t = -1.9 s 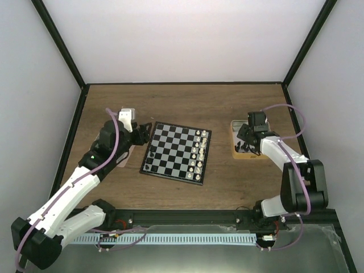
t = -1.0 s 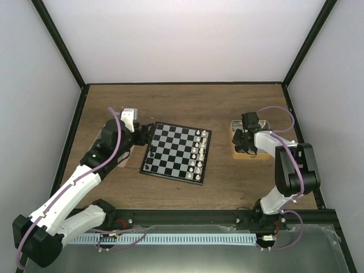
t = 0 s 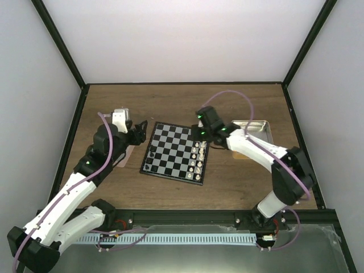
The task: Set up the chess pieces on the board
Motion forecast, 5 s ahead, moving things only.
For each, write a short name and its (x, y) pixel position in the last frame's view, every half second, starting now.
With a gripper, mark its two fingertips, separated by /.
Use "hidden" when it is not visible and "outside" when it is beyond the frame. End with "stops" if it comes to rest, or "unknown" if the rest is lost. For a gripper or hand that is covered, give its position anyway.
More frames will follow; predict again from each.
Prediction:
robot's left gripper: (133, 121)/(147, 121) (131, 122)/(145, 122) (120, 124)/(136, 121) stops
robot's right gripper: (192, 133)/(193, 133) (157, 155)/(158, 154) (156, 159)/(157, 158) (154, 161)/(158, 160) (151, 157)/(157, 155) (152, 160)/(157, 158) (154, 162)/(158, 160) (152, 160)/(159, 157) (189, 133)/(198, 133) (240, 132)/(251, 137) (244, 138)/(254, 143)

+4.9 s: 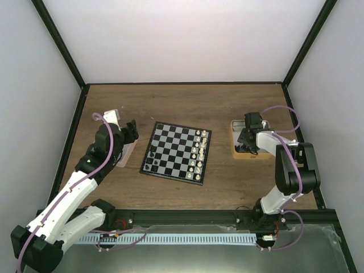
tall black chess piece: (245, 146) (245, 146) (245, 144) hidden (193, 134) (189, 141) (186, 142) hidden hidden hidden hidden
robot's left gripper: (119, 124)/(135, 121) (118, 124)/(134, 120) (118, 124)/(134, 120) (134, 122)/(149, 122) (167, 130)/(176, 131) (179, 136)/(184, 135) (183, 139)/(185, 139) (184, 138)/(184, 138) (165, 129)/(167, 129) (154, 134)/(155, 134) (155, 134)/(156, 134)
robot's right gripper: (244, 138)/(254, 142) (246, 138)/(251, 140) (245, 137)/(249, 138) (242, 127)/(245, 128) (202, 134)/(204, 133) (188, 146)/(190, 144) (185, 146)/(187, 144) (184, 146)/(188, 142) (189, 140)/(200, 134) (191, 138)/(203, 134) (191, 139)/(203, 134)

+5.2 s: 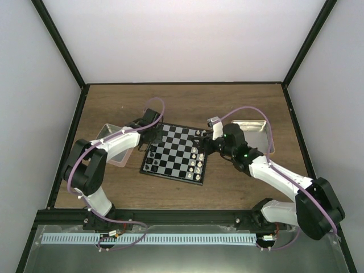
black chess piece: hidden hidden hidden hidden hidden (243, 147) (242, 146) hidden hidden (188, 127) (188, 128)
robot's left gripper: (155, 136)/(156, 136) (155, 137)/(157, 138) (151, 137)/(159, 137) (142, 116)/(155, 116) (142, 112)/(155, 113) (140, 113)/(152, 113) (140, 113)/(152, 113) (145, 114)/(157, 115) (168, 127)/(177, 129) (181, 134)/(188, 136) (186, 133)/(190, 134)
robot's right gripper: (191, 139)/(203, 135) (191, 140)/(203, 135) (195, 137)/(207, 133) (232, 123)/(244, 129) (242, 134)/(252, 139) (243, 141)/(249, 144) (243, 138)/(246, 139) (243, 124)/(246, 126) (213, 122)/(214, 124) (190, 124)/(190, 127) (186, 125)/(186, 128)

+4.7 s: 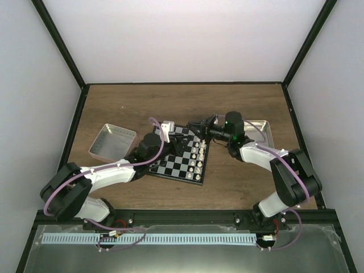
black chess piece: (188, 127) (187, 129) hidden hidden hidden hidden hidden hidden hidden hidden (156, 135)
robot's left gripper: (185, 135)/(191, 137) (187, 132)/(188, 133) (185, 136)/(185, 136) (177, 157)/(178, 157) (171, 161)/(172, 161) (170, 161)/(172, 162) (169, 159)/(174, 162) (171, 162)/(172, 162) (168, 146)/(169, 146) (158, 131)/(158, 131) (155, 132)/(156, 132)
robot's right gripper: (188, 123)/(188, 127) (186, 125)/(186, 129) (190, 122)/(192, 134) (213, 118)/(219, 128) (226, 121)/(234, 130) stops

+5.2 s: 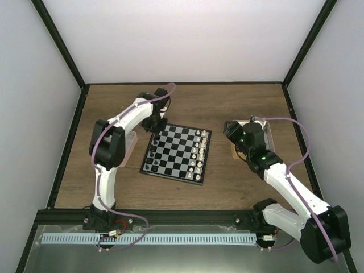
black chess pawn: hidden hidden hidden hidden (245, 148) (246, 147) (246, 147) (252, 150) (252, 152) (249, 154) (249, 154)
robot's left gripper: (155, 132)/(156, 132) (155, 133)/(157, 134) (154, 133)/(159, 134) (153, 117)/(162, 119) (145, 123)/(157, 124) (143, 121)/(155, 121) (144, 104)/(158, 103) (150, 90)/(163, 90) stops
robot's right gripper: (226, 122)/(236, 131) (226, 122)/(236, 131) (226, 122)/(236, 131) (232, 126)/(243, 135) (252, 120)/(262, 132) (249, 111)/(256, 121) (250, 114)/(256, 124) (248, 121)/(252, 126) (231, 125)/(236, 128) (223, 134)/(229, 136) (236, 121)/(246, 126)

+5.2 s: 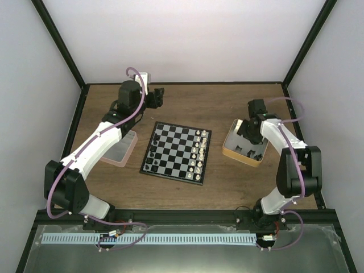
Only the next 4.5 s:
black chess pawn: (249, 154) (249, 154) (249, 154) hidden hidden hidden hidden (158, 158) stops
robot's left gripper: (149, 88)/(163, 89) (149, 89)/(163, 90) (149, 89)/(163, 90) (148, 89)/(162, 90) (132, 94)/(146, 92) (113, 102)/(128, 97) (112, 104)/(126, 99) (112, 104)/(127, 100) (113, 104)/(127, 99) (120, 103)/(133, 98)
robot's right gripper: (241, 133)/(251, 139) (246, 148)/(253, 152) (250, 153)/(251, 154) (245, 134)/(246, 135) (189, 125)/(191, 125) (165, 151)/(166, 150) (160, 158)/(161, 157) (158, 159)/(162, 155) (161, 147)/(167, 144) (226, 127)/(235, 131)

